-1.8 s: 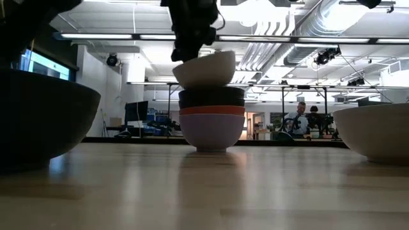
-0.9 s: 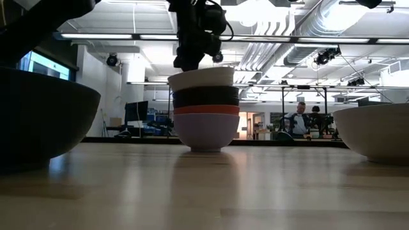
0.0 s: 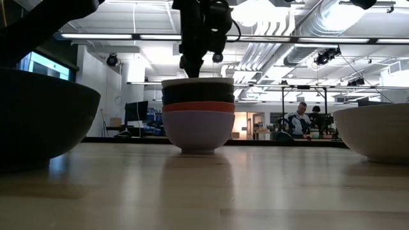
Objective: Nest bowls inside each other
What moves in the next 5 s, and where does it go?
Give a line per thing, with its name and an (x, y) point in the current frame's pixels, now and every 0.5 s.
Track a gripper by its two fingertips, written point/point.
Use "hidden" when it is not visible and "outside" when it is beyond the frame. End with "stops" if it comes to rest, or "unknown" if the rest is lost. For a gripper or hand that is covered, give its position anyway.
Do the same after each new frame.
off-white bowl: (393, 132) (393, 132) (393, 132) (393, 132) (389, 132) (384, 131) (375, 115) (349, 48) (289, 39) (230, 29) (201, 49)
robot's left gripper: (193, 84)/(194, 81) (192, 73)/(193, 68) (179, 50)/(181, 46) (182, 48)/(185, 43) (182, 48)/(185, 43) (182, 48)/(184, 43) (177, 45)/(179, 39) (159, 21)/(162, 16) (146, 9)/(147, 1) (131, 35)/(129, 23) (101, 49)/(97, 33)
robot's right gripper: outside outside outside outside outside outside outside (408, 38)/(408, 38) (334, 24)/(334, 24) (257, 35)/(257, 35) (229, 53)/(229, 53)

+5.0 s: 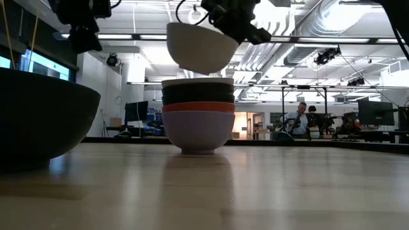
lavender bowl: (198, 131) (198, 131) (200, 131) (217, 131) (218, 131) (218, 131) (218, 131) (213, 130) stops
orange bowl: (198, 121) (198, 121) (200, 121) (217, 121) (218, 121) (218, 121) (218, 121) (213, 119) stops
black bowl: (198, 112) (198, 112) (200, 112) (217, 112) (218, 112) (218, 111) (218, 111) (213, 109) stops
black bowl: (198, 102) (198, 102) (200, 103) (217, 103) (218, 101) (217, 100) (218, 101) (213, 98) stops
cream bowl: (198, 96) (198, 96) (199, 93) (217, 93) (218, 92) (217, 90) (218, 90) (213, 88) stops
off-white bowl: (201, 49) (192, 64) (203, 77) (217, 82) (217, 80) stops
dark green-black bowl: (22, 118) (22, 118) (22, 118) (22, 118) (22, 118) (22, 118) (22, 118) (22, 118) (26, 84) (96, 22) (118, 24)
robot's left gripper: (101, 49)/(97, 33) (69, 59)/(57, 36) (51, 77)/(32, 56) (50, 86)/(28, 60) (45, 92)/(25, 66) (49, 96)/(37, 75) (41, 104)/(31, 89) (36, 124)/(24, 114) (33, 110)/(33, 109) (102, 55)/(102, 54) (123, 45)/(123, 45)
robot's right gripper: (229, 53)/(229, 53) (221, 69)/(221, 69) (230, 74)/(230, 74) (241, 76)/(241, 76) (242, 73)/(242, 73) (237, 80)/(239, 82) (233, 77)/(239, 81) (230, 40)/(237, 47) (244, 13)/(250, 21) (253, 22)/(259, 27) (242, 33)/(242, 34)

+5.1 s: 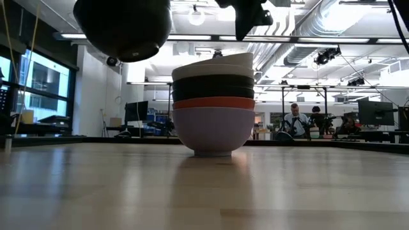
lavender bowl: (213, 130) (213, 130) (213, 130) (213, 130) (213, 130) (213, 130) (212, 130) (204, 130) (201, 130) (204, 130) (206, 130)
orange bowl: (213, 119) (213, 119) (213, 119) (213, 119) (213, 119) (213, 119) (212, 119) (204, 120) (201, 120) (204, 119) (206, 119)
black bowl: (213, 109) (213, 109) (213, 109) (213, 109) (213, 109) (213, 109) (212, 109) (204, 110) (201, 109) (204, 109) (206, 109)
black bowl: (213, 98) (213, 98) (213, 98) (213, 98) (213, 98) (213, 98) (212, 98) (204, 99) (200, 99) (204, 98) (206, 98)
cream bowl: (213, 88) (213, 88) (213, 88) (213, 88) (213, 88) (212, 88) (212, 88) (204, 89) (200, 88) (203, 88) (205, 88)
off-white bowl: (215, 79) (215, 79) (213, 77) (213, 77) (213, 77) (212, 77) (212, 78) (203, 79) (199, 79) (202, 78) (204, 78)
dark green-black bowl: (123, 24) (120, 20) (120, 16) (168, 13) (199, 22) (206, 36) (208, 49) (202, 56) (199, 58) (202, 66) (204, 69)
robot's left gripper: (124, 45)/(124, 45) (122, 43)/(122, 43) (121, 38)/(121, 38) (165, 28)/(165, 28) (190, 46)/(190, 46) (196, 55)/(196, 55) (195, 72)/(195, 72) (186, 74)/(186, 74) (182, 76)/(182, 76) (187, 75)/(191, 71) (191, 57)/(195, 50)
robot's right gripper: (240, 38)/(240, 38) (240, 48)/(240, 48) (241, 54)/(241, 55) (249, 7)/(253, 14) outside outside outside outside outside outside outside

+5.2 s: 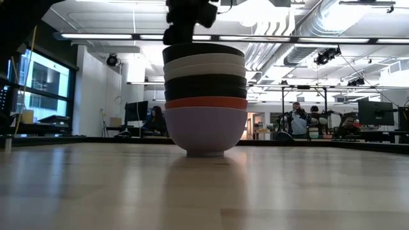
blue-grey bowl: hidden hidden hidden hidden hidden hidden hidden (29, 73) (51, 34) (104, 9) (170, 10)
robot's left gripper: (184, 56)/(187, 51) (130, 11)/outside (31, 7)/outside outside outside outside outside (21, 100)/(21, 100) (55, 55)/(55, 55) outside (165, 15)/(165, 15)

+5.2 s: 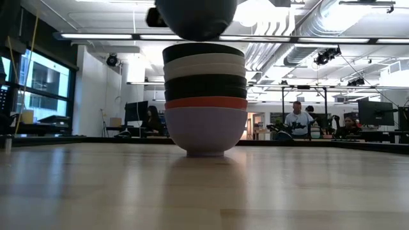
blue-grey bowl: (196, 11) (204, 29) (205, 47) (206, 54) (208, 47) (209, 51) stops
robot's left gripper: (179, 23)/(179, 23) (188, 42)/(188, 42) (189, 53)/(189, 53) (190, 60)/(190, 60) (191, 56)/(192, 55) (189, 59)/(193, 53) (172, 7)/outside outside outside stops

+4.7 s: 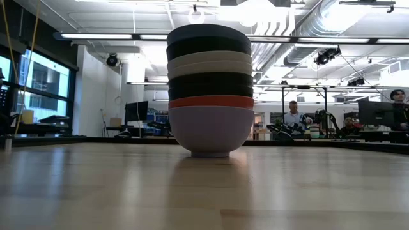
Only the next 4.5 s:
red bowl: hidden hidden hidden hidden hidden hidden hidden (405, 16) (342, 6) hidden
robot's right gripper: outside outside outside outside outside outside outside outside (395, 2)/(395, 2) outside

